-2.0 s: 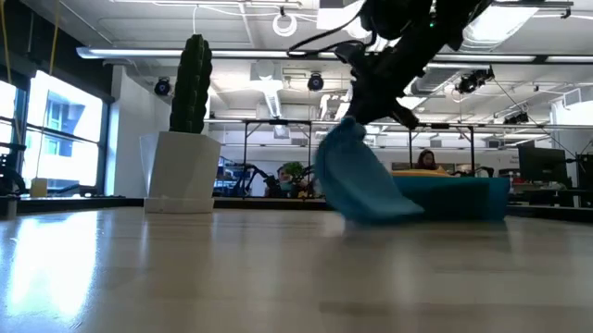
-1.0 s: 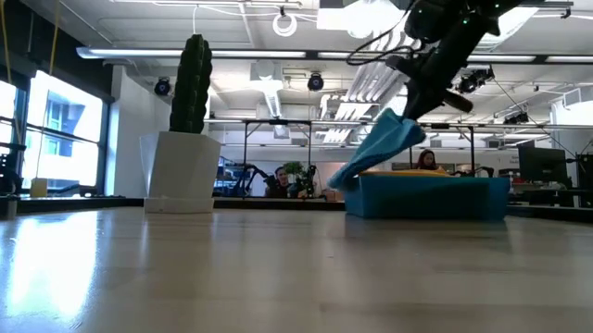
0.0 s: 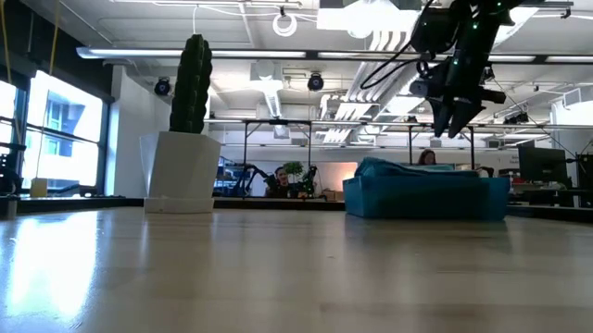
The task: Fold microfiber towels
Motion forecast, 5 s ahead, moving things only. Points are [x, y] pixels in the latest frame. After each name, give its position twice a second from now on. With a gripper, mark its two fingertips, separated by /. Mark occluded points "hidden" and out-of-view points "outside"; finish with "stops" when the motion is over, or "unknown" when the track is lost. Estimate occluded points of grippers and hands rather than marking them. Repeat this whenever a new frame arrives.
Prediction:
green microfiber towel: hidden hidden hidden hidden [111, 235] [154, 228] [224, 217] [265, 211] [259, 212] [254, 212] [247, 213]
robot's left gripper: outside [182, 4]/outside outside outside outside [239, 223]/[254, 220] [305, 154]/[314, 148] [207, 184]/[200, 187] [200, 215]/[195, 220] [173, 232]/[168, 234] [141, 234]/[141, 234]
robot's right gripper: [440, 138]/[451, 138] [362, 79]/[371, 91] [373, 40]/[373, 60] [387, 58]/[383, 78] [385, 27]/[380, 51] [386, 11]/[379, 38] [394, 42]/[385, 57] [384, 140]/[377, 142] [380, 191]/[370, 186] [385, 190]/[374, 188] [380, 189]/[359, 182]

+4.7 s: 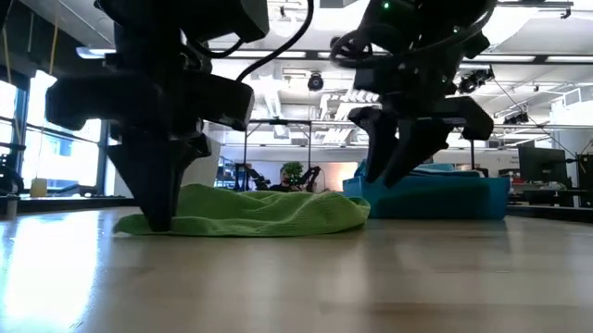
green microfiber towel: [252, 213] [244, 213] [236, 213] [236, 206] [269, 172] [302, 138] [273, 118] [247, 111] [285, 110] [300, 110] [300, 111]
robot's left gripper: [151, 236]/[151, 236] [138, 232]/[138, 232] [124, 234]/[123, 234] [115, 228]/[115, 228] [180, 70]/[180, 70] outside outside outside outside outside outside
robot's right gripper: [385, 187]/[370, 183] [372, 211]/[352, 201] [351, 222]/[335, 210] [377, 224]/[376, 223] [421, 146]/[421, 146] [436, 65]/[436, 65] [431, 18]/[431, 18] [420, 41]/[420, 41] [402, 46]/[402, 46] [405, 11]/[405, 11] [388, 24]/[388, 24]

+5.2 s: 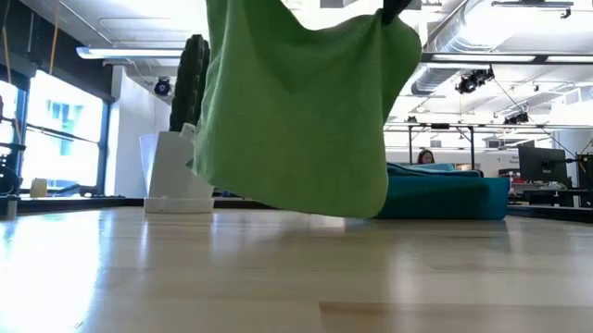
green microfiber towel: [300, 111] [296, 113] [293, 116] [289, 118] [280, 140] [271, 152] [269, 153] [256, 166] [232, 184] [221, 191] [227, 207]
robot's left gripper: outside outside [187, 30]/[187, 30] [199, 39]/[199, 39] [170, 53]/[170, 53] [115, 78]/[115, 78] [20, 82]/[20, 82] [20, 69]/[20, 69] [64, 111]/[64, 111] [95, 131]/[95, 131] [112, 165]/[112, 165]
robot's right gripper: [387, 26]/[387, 26] [384, 34]/[384, 34] [400, 60]/[400, 60] [388, 48]/[388, 48] [403, 82]/[403, 82] [454, 118]/[454, 118] [494, 117]/[494, 117] [517, 124]/[517, 124] [410, 157]/[410, 157] [378, 165]/[378, 165] [368, 192]/[368, 192]

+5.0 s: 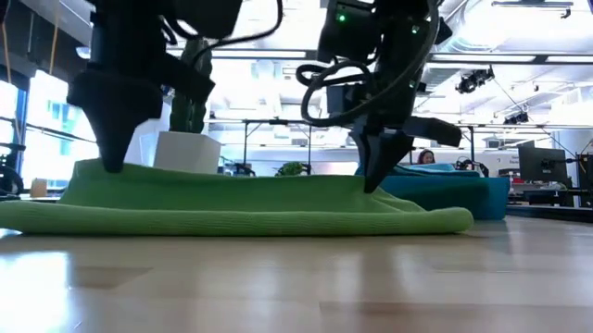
green microfiber towel: [227, 207] [227, 218] [227, 220] [228, 221] [281, 222] [317, 223] stops
robot's left gripper: [112, 165]/[112, 165] [109, 165]/[109, 168] [97, 158]/[95, 165] [48, 124]/[36, 123] [50, 48]/[45, 38] [54, 38]/[51, 27] [108, 28]/[103, 15] outside outside outside outside
robot's right gripper: [368, 192]/[368, 192] [368, 192]/[361, 188] [406, 198]/[399, 195] [436, 217]/[428, 215] [481, 238]/[470, 231] [501, 195]/[494, 191] [338, 118]/[340, 127] [298, 111]/[296, 129] [214, 157]/[218, 167] [178, 175]/[193, 177] [157, 207]/[178, 207]

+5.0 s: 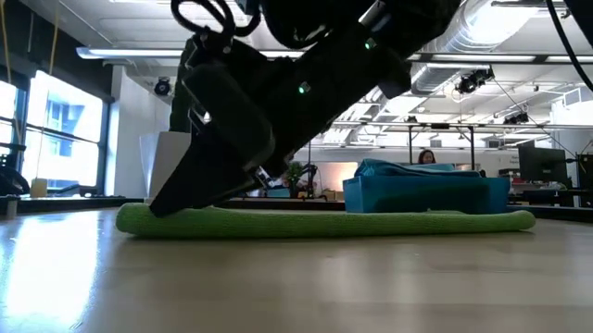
green microfiber towel: [317, 223] [323, 216] [329, 210] [335, 203] [376, 201] [417, 198] [423, 195] [394, 193] [399, 195] [422, 204] [430, 208]
robot's right gripper: [157, 207]/[178, 207] [188, 230]/[196, 229] [183, 205]/[184, 206] [294, 166]/[294, 166] [341, 167]/[341, 167] [424, 150]/[424, 150] [439, 145]/[439, 145] [304, 120]/[305, 120] [391, 150]/[391, 150] [438, 177]/[438, 177] [454, 194]/[455, 194]

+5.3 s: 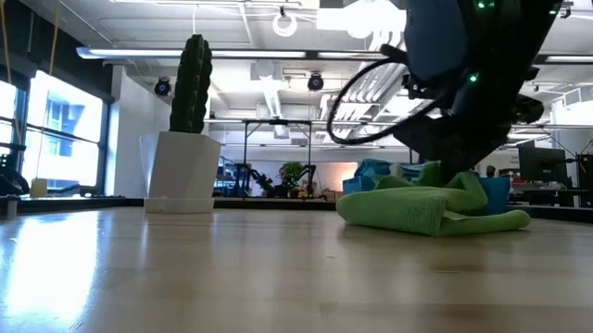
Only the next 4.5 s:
green microfiber towel: [430, 206] [433, 207] [437, 208] [440, 209] [443, 212] [446, 215] [446, 215] [444, 214] [441, 212] [438, 211]
robot's right gripper: [446, 182]/[446, 181] [472, 192]/[480, 187] [449, 157]/[464, 150] [433, 198]/[449, 192] [486, 158]/[500, 146] [424, 163]/[433, 158] [519, 180]/[503, 167] [511, 190]/[496, 179] [532, 227]/[509, 214] [485, 213]/[472, 200]

